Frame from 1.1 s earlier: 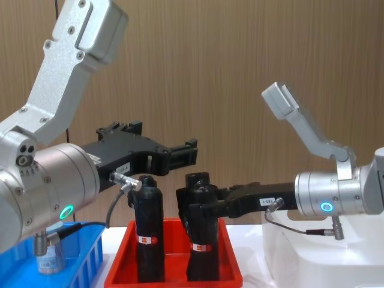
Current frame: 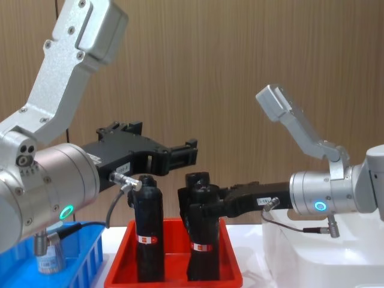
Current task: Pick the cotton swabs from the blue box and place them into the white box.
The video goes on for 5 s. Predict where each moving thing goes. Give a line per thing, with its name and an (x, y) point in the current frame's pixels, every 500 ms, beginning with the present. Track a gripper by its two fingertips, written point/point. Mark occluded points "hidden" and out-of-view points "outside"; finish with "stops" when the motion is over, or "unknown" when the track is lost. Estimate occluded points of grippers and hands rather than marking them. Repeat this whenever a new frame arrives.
black wrapped bottle: (202, 233) (202, 233) (203, 230) (205, 222) (208, 214) (226, 194) (247, 172) (269, 149) (294, 155) (319, 167) (344, 179)
right gripper: (190, 212)/(211, 195) (190, 211)/(206, 198) (191, 207)/(203, 196) (194, 197)/(204, 188) (197, 188)/(206, 180) (217, 168)/(226, 162) (242, 146)/(251, 141) (267, 123)/(276, 119) (292, 128)/(301, 124) (316, 140)/(325, 135) (341, 151)/(350, 146)

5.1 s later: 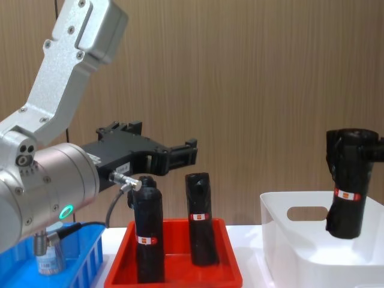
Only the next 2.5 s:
black wrapped bottle: (349, 182) (370, 238) (371, 272) (360, 277) (351, 276) (352, 275)
right gripper: (346, 154)/(355, 148) (345, 160)/(373, 149) (344, 160)/(374, 147) (342, 161)/(373, 147) (339, 162)/(372, 148) (333, 165)/(372, 149)

